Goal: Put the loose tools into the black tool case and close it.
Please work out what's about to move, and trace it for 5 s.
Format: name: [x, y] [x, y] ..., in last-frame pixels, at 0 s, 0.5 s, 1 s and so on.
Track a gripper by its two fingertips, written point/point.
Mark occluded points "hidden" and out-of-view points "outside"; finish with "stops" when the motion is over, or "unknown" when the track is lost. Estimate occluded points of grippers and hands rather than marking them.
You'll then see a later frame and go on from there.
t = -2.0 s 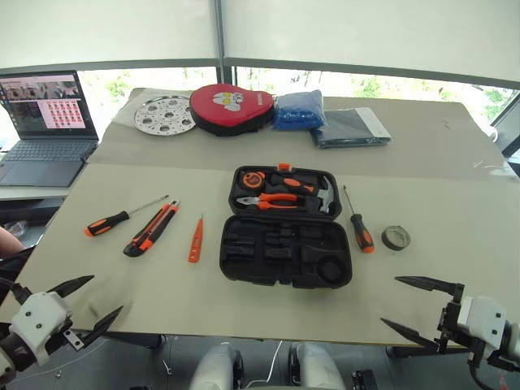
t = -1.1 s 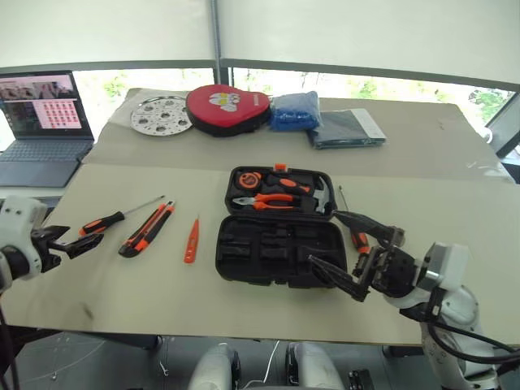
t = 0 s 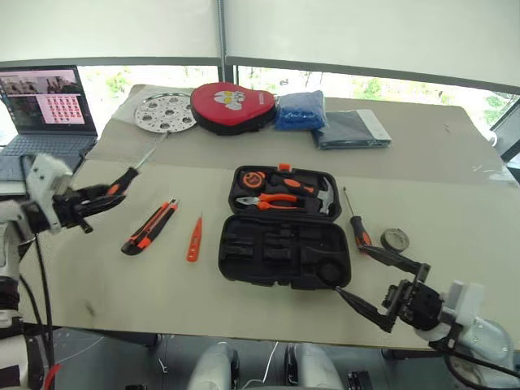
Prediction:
black and orange screwdriver: [132, 172] [275, 225] [272, 227] [272, 227] [279, 228] stops
black and orange screwdriver: [357, 223] [357, 223] [357, 223] [357, 223] [357, 223] [357, 223] [357, 223] [357, 223] [359, 221] [356, 215] [309, 214]
left gripper: [115, 187]/[126, 196] [252, 223]/[250, 232] [253, 225]/[252, 234] [275, 231]/[275, 236] [281, 227]/[281, 230] [254, 227]/[256, 242] [220, 228]/[224, 258] [203, 225]/[209, 266] [207, 213]/[216, 256] [207, 216]/[216, 258] [203, 231]/[210, 274]
right gripper: [359, 247]/[336, 288] [387, 229]/[362, 266] [379, 232]/[353, 269] [373, 241]/[349, 277] [375, 244]/[349, 278] [394, 250]/[365, 278] [419, 258]/[386, 280] [403, 228]/[374, 243] [365, 231]/[358, 236] [363, 218]/[355, 226] [321, 209]/[317, 227]

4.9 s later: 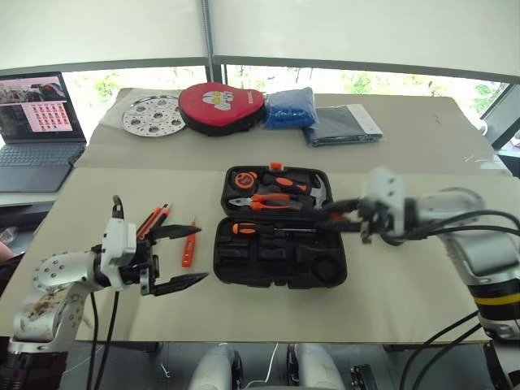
black and orange screwdriver: [310, 211] [305, 225] [301, 238] [297, 240] stops
orange voltage tester pen: [194, 241] [194, 241] [194, 241] [194, 241] [194, 241] [194, 241] [194, 241] [194, 241] [194, 241] [199, 230] [243, 237]
left gripper: [202, 230]/[209, 274] [206, 233]/[212, 276] [210, 236]/[216, 278] [210, 236]/[216, 277] [204, 238]/[212, 276] [159, 246]/[176, 276] [64, 281]/[96, 295] [148, 248]/[179, 253] [181, 240]/[201, 242] [193, 230]/[203, 234] [236, 232]/[241, 243]
right gripper: [322, 207]/[317, 225] [318, 219]/[315, 234] [315, 230]/[314, 244] [314, 197]/[312, 224] [288, 234]/[286, 238] [298, 221]/[302, 235] [345, 223]/[337, 255] [351, 205]/[340, 251] [346, 199]/[336, 248] [355, 203]/[345, 251] [365, 223]/[356, 267]

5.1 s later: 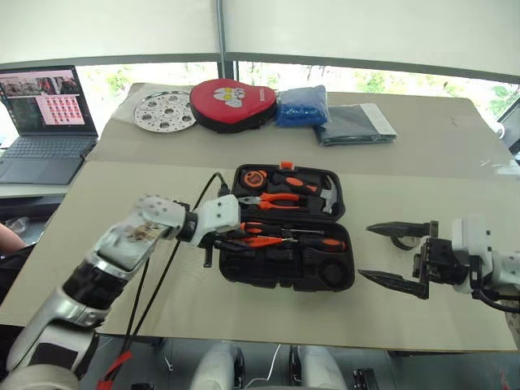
orange and black utility knife: hidden hidden hidden hidden hidden [150, 230] [150, 230] [150, 230] [149, 230] [144, 230] [242, 245]
left gripper: [249, 235]/[253, 248] [253, 240]/[254, 250] [251, 241]/[252, 253] [269, 234]/[266, 260] [267, 235]/[269, 240] [267, 241]/[268, 244] [224, 246]/[234, 250] [83, 270]/[123, 277] [109, 227]/[138, 241] [140, 227]/[156, 234] [240, 236]/[242, 255]
right gripper: [366, 228]/[357, 271] [367, 232]/[357, 274] [365, 230]/[353, 271] [363, 226]/[351, 267] [361, 225]/[348, 264] [359, 222]/[346, 262] [355, 224]/[343, 264] [347, 230]/[335, 275] [334, 219]/[322, 266] [328, 221]/[316, 266] [370, 231]/[359, 275]

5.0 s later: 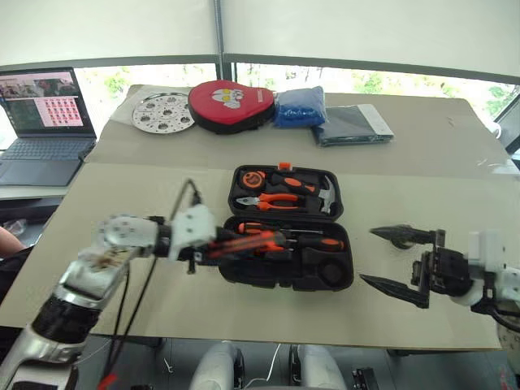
orange and black utility knife: [242, 245] [271, 267] [266, 268] stops
roll of black tape: [399, 235] [399, 235] [399, 235] [399, 235] [399, 235] [399, 235] [399, 235] [399, 235] [409, 235] [376, 228] [343, 257]
left gripper: [240, 236]/[242, 255] [267, 259]/[266, 277] [262, 260]/[260, 280] [271, 233]/[272, 262] [265, 264]/[266, 268] [263, 261]/[265, 268] [238, 248]/[240, 272] [213, 236]/[215, 275] [213, 229]/[215, 273] [213, 233]/[215, 279] [214, 237]/[215, 283]
right gripper: [370, 231]/[359, 275] [376, 247]/[366, 289] [375, 245]/[366, 288] [374, 246]/[364, 287] [374, 253]/[363, 291] [376, 247]/[362, 284] [390, 234]/[374, 267] [403, 220]/[385, 250] [404, 228]/[393, 245] [370, 230]/[362, 241] [340, 263]/[333, 272]

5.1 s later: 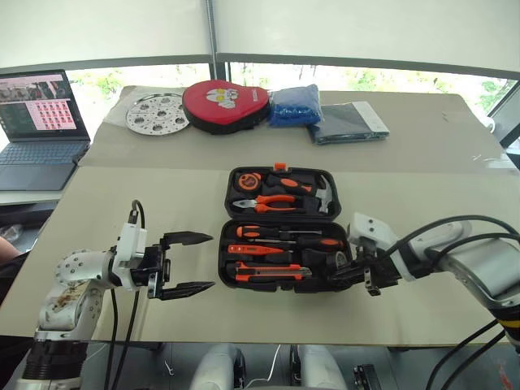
black and orange screwdriver: [279, 232] [279, 232] [279, 232] [279, 232] [278, 234] [278, 236] [278, 238] [278, 238] [274, 239] [266, 241] hidden
black and orange screwdriver: [301, 243] [301, 243] [301, 243] [301, 243] [300, 245] [300, 248] [300, 249] [300, 249] [297, 250] [288, 252] hidden
orange voltage tester pen: [258, 249] [258, 249] [258, 249] [258, 249] [257, 252] [257, 255] [257, 257] [257, 257] [253, 258] [244, 260] hidden
orange and black utility knife: [267, 272] [267, 272] [267, 272] [267, 272] [267, 275] [267, 278] [267, 280] [267, 280] [264, 281] [254, 284] hidden
roll of black tape: [337, 265] [335, 272] [334, 272] [334, 272] [334, 275] [335, 278] [336, 280] [336, 280] [332, 281] [323, 283] hidden
black tool case: [285, 231] [285, 231] [285, 231] [285, 231] [285, 233] [285, 235] [284, 236] [284, 236] [282, 234] [275, 227] [281, 274]
left gripper: [214, 238]/[215, 284] [214, 236]/[216, 282] [215, 227]/[217, 254] [216, 217]/[218, 220] [221, 212]/[223, 215] [215, 205]/[218, 208] [225, 203]/[228, 207] [234, 205]/[236, 209] [225, 204]/[227, 208] [208, 201]/[210, 206] [193, 254]/[199, 271]
right gripper: [335, 271]/[328, 280] [334, 269]/[330, 283] [333, 248]/[330, 262] [336, 221]/[335, 224] [335, 215]/[334, 218] [338, 206]/[337, 210] [335, 204]/[334, 209] [331, 208]/[331, 213] [336, 207]/[335, 211] [338, 210]/[336, 214] [370, 244]/[362, 259]

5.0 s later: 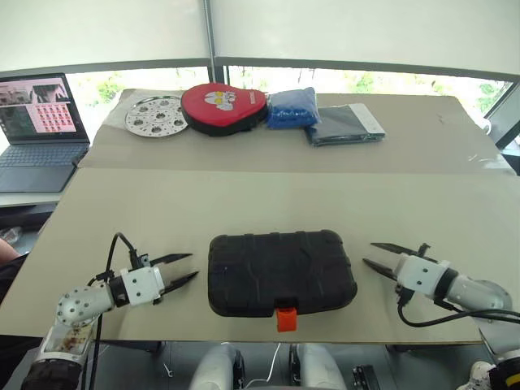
black tool case: [281, 274] [281, 274] [275, 266] [265, 245] [266, 245] [266, 245] [266, 245] [266, 245] [262, 245] [257, 245] [253, 245]
left gripper: [193, 254]/[199, 271] [201, 223]/[203, 226] [223, 232]/[223, 236] [219, 233]/[219, 236] [241, 206]/[243, 209] [279, 226]/[281, 229] [280, 226]/[282, 229] [283, 227]/[284, 231] [280, 229]/[282, 232] [277, 231]/[279, 234] [275, 232]/[277, 236]
right gripper: [370, 244]/[362, 259] [377, 300]/[375, 303] [330, 291]/[329, 294] [316, 239]/[315, 242] [335, 280]/[333, 283] [315, 271]/[314, 275] [308, 270]/[306, 273] [313, 272]/[312, 275] [308, 271]/[307, 274] [296, 265]/[294, 269] [288, 262]/[286, 266]

